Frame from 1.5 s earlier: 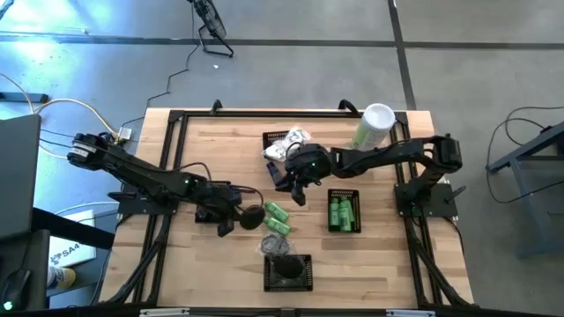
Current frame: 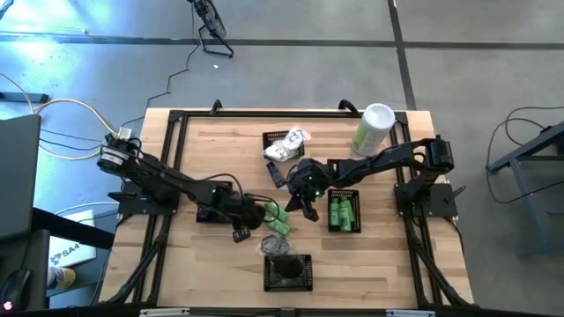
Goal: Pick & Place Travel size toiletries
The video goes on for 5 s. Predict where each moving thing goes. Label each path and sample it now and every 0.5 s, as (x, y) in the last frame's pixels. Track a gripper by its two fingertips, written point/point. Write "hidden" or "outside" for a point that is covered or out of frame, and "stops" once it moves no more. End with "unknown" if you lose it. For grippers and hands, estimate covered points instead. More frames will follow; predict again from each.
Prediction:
small green bottle: (277, 211) (277, 211) (277, 211) (279, 213) (281, 212) (285, 204) (285, 204) (285, 204) (289, 200) (292, 195) (292, 192)
small green bottle: (278, 225) (278, 225) (278, 225) (279, 226) (279, 225) (282, 220) (282, 220) (282, 219) (287, 215) stops
robot's left gripper: (248, 225)/(248, 225) (248, 224)/(248, 224) (250, 216)/(250, 216) (260, 222)/(260, 222) (273, 230)/(273, 230) (282, 208)/(282, 208) (272, 220)/(272, 220) (275, 222)/(275, 222) (277, 211)/(277, 211) (287, 199)/(287, 199) (290, 192)/(290, 192)
robot's right gripper: (286, 210)/(286, 210) (287, 211)/(287, 211) (287, 211)/(287, 211) (287, 211)/(287, 211) (288, 197)/(288, 197) (289, 197)/(289, 197) (290, 195)/(290, 195) (304, 182)/(304, 182) (312, 170)/(312, 170) stops

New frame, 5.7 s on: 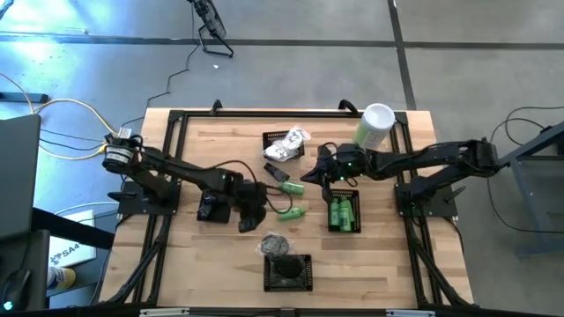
black round sponge: (253, 215) (253, 215) (253, 215) (253, 215) (253, 215) (258, 212) (267, 206) (272, 197) stops
robot's left gripper: (257, 214)/(257, 214) (243, 221)/(243, 221) (246, 220)/(246, 220) (249, 219)/(249, 219) (248, 219)/(248, 219) (247, 224)/(247, 224) (258, 209)/(258, 209) (264, 202)/(264, 202) stops
robot's right gripper: (301, 179)/(301, 179) (289, 186)/(289, 186) (288, 187)/(288, 187) (286, 188)/(286, 188) (282, 192)/(282, 192) (283, 192)/(283, 192) (291, 186)/(291, 186) (288, 186)/(288, 186) (289, 185)/(289, 185) (290, 193)/(290, 193) (293, 183)/(293, 183)

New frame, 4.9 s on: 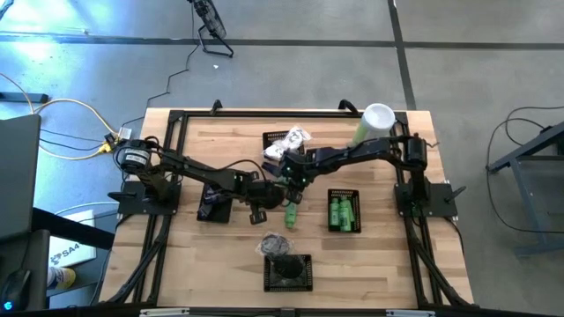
black round sponge: (272, 197) (274, 198) (276, 200) (279, 201) (279, 201) (279, 201) (279, 201) (279, 201) (279, 200) (278, 185) (278, 178)
robot's left gripper: (264, 203)/(264, 203) (266, 205)/(266, 205) (269, 208)/(269, 208) (270, 208)/(270, 208) (271, 208)/(271, 208) (271, 208)/(271, 208) (271, 208)/(271, 208) (273, 208)/(273, 210) (268, 196)/(268, 204) (260, 186)/(260, 188) (244, 183)/(244, 183)
robot's right gripper: (292, 187)/(292, 187) (290, 186)/(290, 186) (290, 196)/(292, 192) (290, 197)/(294, 191) (288, 196)/(292, 190) (284, 198)/(287, 193) (285, 196)/(285, 195) (285, 193)/(285, 193) (283, 192)/(283, 192) (285, 175)/(285, 175) (287, 168)/(287, 168)

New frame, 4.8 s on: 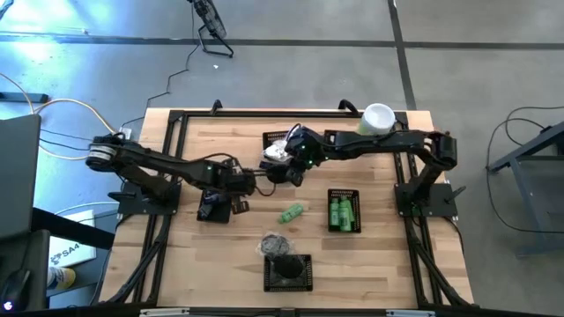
black round sponge: (278, 173) (279, 184) (279, 200) (286, 243) (287, 257) (287, 264) (288, 268) stops
robot's left gripper: (247, 186)/(247, 187) (240, 175)/(241, 175) (236, 171)/(236, 172) (237, 172)/(237, 173) (237, 175)/(237, 176) (237, 175)/(237, 176) (237, 175)/(237, 176) (237, 175)/(237, 176) (242, 173)/(243, 173) (237, 170)/(237, 171) (233, 169)/(233, 169)
robot's right gripper: (286, 167)/(286, 167) (287, 176)/(287, 176) (287, 193)/(287, 193) (295, 234)/(295, 234) (295, 254)/(295, 254) (297, 262)/(297, 260) (298, 264)/(298, 254) (291, 228)/(291, 221) (287, 202)/(287, 196) (287, 205)/(287, 192) (291, 218)/(289, 205)

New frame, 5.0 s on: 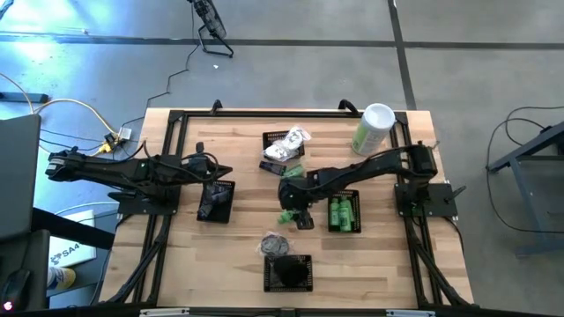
small green bottle: (291, 213) (290, 213) (290, 212) (290, 212) (290, 212) (290, 211) (294, 194) (322, 180) (332, 196) (337, 205) (337, 208)
robot's right gripper: (291, 218)/(289, 205) (292, 218)/(290, 205) (293, 220)/(291, 207) (292, 219)/(290, 206) (291, 218)/(290, 207) (291, 217)/(290, 208) (294, 202)/(296, 193) (321, 190)/(326, 181) (334, 201)/(341, 195) (337, 211)/(344, 205) (335, 211)/(345, 203)

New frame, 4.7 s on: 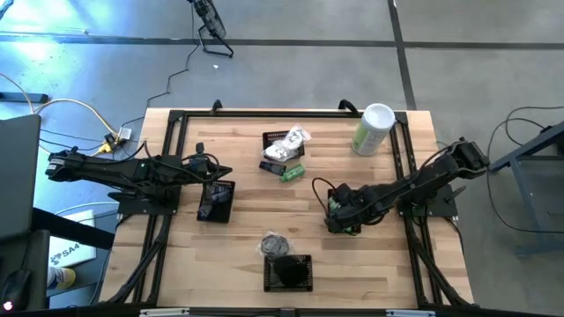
small green bottle: (293, 173) (293, 173) (293, 173) (293, 173) (293, 173) (293, 173) (290, 173) (287, 188) (286, 199) stops
robot's right gripper: (336, 211)/(345, 204) (333, 210)/(342, 201) (310, 191)/(315, 184) (305, 178)/(308, 171) (297, 173)/(297, 173) (292, 171)/(292, 171) (293, 170)/(293, 170) (290, 183)/(290, 183) (289, 197)/(289, 197) (285, 192)/(285, 192) (286, 198)/(287, 194)

